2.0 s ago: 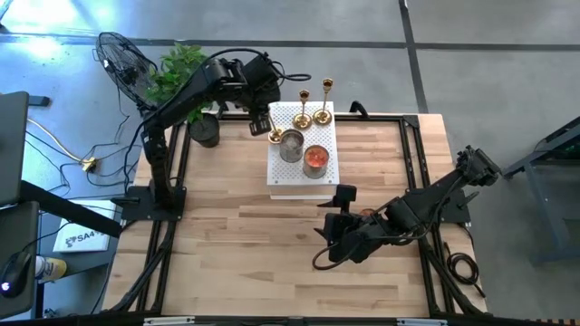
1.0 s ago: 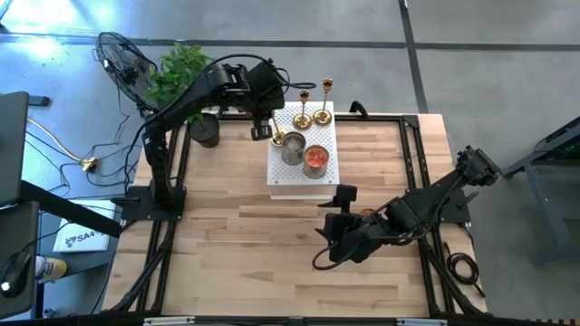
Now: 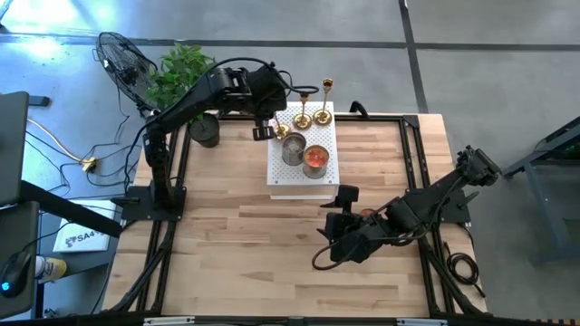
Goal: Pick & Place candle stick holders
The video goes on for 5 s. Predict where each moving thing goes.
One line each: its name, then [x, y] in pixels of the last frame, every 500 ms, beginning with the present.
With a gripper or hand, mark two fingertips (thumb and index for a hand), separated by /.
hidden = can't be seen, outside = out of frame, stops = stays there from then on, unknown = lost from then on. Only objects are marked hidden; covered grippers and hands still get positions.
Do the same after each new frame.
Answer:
robot's left gripper: [272, 109]/[272, 110] [272, 106]/[273, 110] [267, 105]/[268, 111] [270, 129]/[273, 140] [256, 169]/[257, 180] [238, 207]/[238, 219] [243, 226]/[242, 238] [249, 228]/[248, 239] stops
robot's right gripper: [318, 229]/[320, 208] [318, 229]/[320, 208] [318, 229]/[320, 208] [329, 236]/[330, 215] [362, 228]/[369, 209] [369, 211]/[380, 195] [372, 214]/[382, 199] [365, 217]/[375, 202] stops

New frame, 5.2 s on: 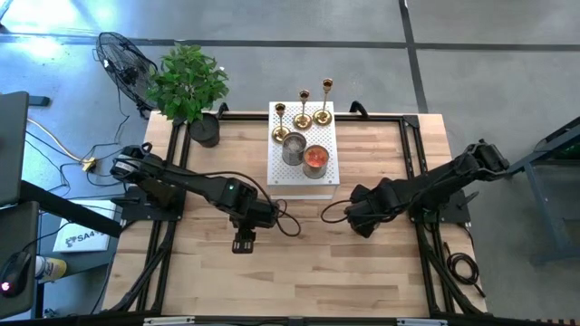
glass holder with red candle: hidden hidden [366, 220] [361, 217] hidden [354, 191] [350, 154] [345, 125] [333, 121] [328, 130] [326, 137]
robot's right gripper: [365, 214]/[374, 201] [363, 212]/[371, 200] [364, 210]/[370, 201] [367, 205]/[367, 204] [366, 200]/[366, 200] [364, 182]/[364, 182] [361, 149]/[361, 149] [358, 113]/[358, 113] [346, 108]/[346, 108] [339, 119]/[339, 119] [335, 125]/[335, 125]

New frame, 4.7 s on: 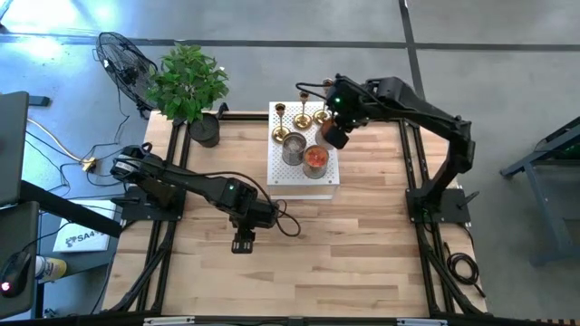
robot's left gripper: [251, 228]/[250, 239] [250, 230]/[248, 242] [249, 232]/[248, 243] [250, 232]/[248, 243] [250, 231]/[248, 242] [250, 231]/[248, 242] [252, 226]/[251, 237] [251, 233]/[250, 236] [260, 213]/[260, 213] [244, 192]/[244, 192] [226, 188]/[226, 188]
robot's right gripper: [338, 122]/[338, 122] [333, 126]/[333, 126] [332, 131]/[332, 131] [328, 129]/[328, 129] [325, 131]/[330, 124] [334, 124]/[340, 114] [367, 134]/[371, 124] [390, 149]/[391, 148] [395, 170]/[395, 170] [411, 178]/[411, 178] [401, 186]/[401, 186]

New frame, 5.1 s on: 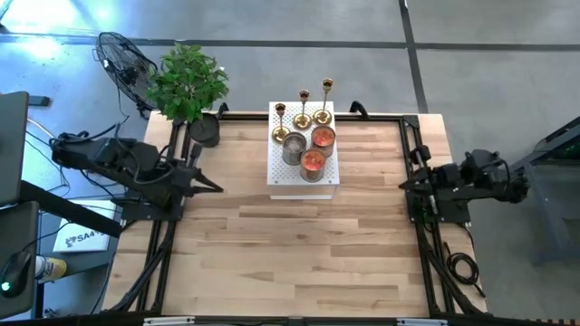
robot's left gripper: [225, 190]/[225, 190] [221, 205]/[221, 205] [222, 211]/[222, 211] [214, 212]/[214, 212] [217, 217]/[217, 217] [220, 219]/[220, 219] [226, 204]/[226, 204] [228, 191]/[228, 191] stops
robot's right gripper: [398, 187]/[398, 187] [386, 190]/[386, 190] [379, 193]/[379, 193] [376, 193]/[376, 193] [368, 196]/[368, 196] [366, 193]/[366, 193] [366, 189]/[366, 189] [365, 182]/[365, 182] stops

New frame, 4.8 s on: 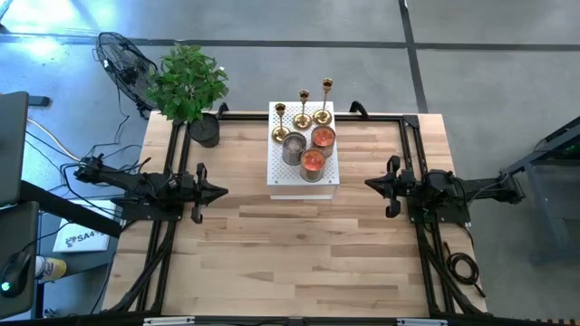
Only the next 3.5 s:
human hand: outside outside outside [0, 293]/[8, 277] [0, 279]/[3, 260] [0, 274]/[9, 260] stops

